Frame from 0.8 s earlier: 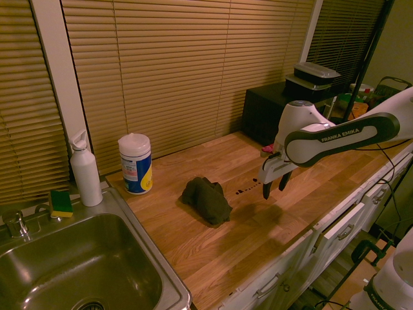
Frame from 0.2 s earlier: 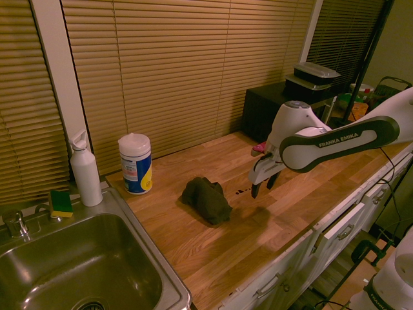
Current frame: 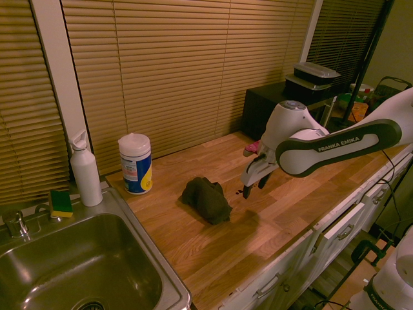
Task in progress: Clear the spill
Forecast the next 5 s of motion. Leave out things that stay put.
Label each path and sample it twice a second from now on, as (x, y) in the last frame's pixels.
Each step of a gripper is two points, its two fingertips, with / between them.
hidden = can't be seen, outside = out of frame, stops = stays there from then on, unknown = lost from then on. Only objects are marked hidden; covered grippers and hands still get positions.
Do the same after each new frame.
dark green cloth: (207, 201) (207, 201) (207, 201) (207, 201) (207, 201) (207, 201) (209, 200) (210, 198) (216, 195) (225, 191) (239, 184)
gripper: (260, 188)/(245, 197) (239, 184)/(224, 194) (220, 183)/(204, 194) (210, 182)/(193, 192) (210, 183)/(194, 192) (211, 185)/(199, 192) (209, 186)/(203, 189) (209, 185)/(208, 186) (220, 184)/(218, 185) (230, 182)/(229, 183) (246, 175)/(244, 175)

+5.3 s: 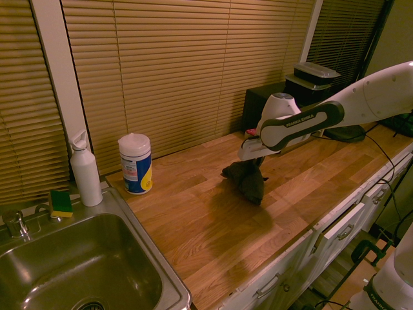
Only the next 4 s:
dark green cloth: (245, 180) (259, 173) (274, 169) (265, 175) (255, 181) (244, 187) (231, 194) (217, 200) (207, 205)
gripper: (252, 172)/(251, 173) (268, 167)/(266, 167) (283, 163)/(281, 163) (273, 163)/(271, 164) (257, 170)/(255, 171) (238, 179)/(236, 180) (217, 188)/(215, 190) (203, 191)/(201, 192) (202, 192)/(199, 194)

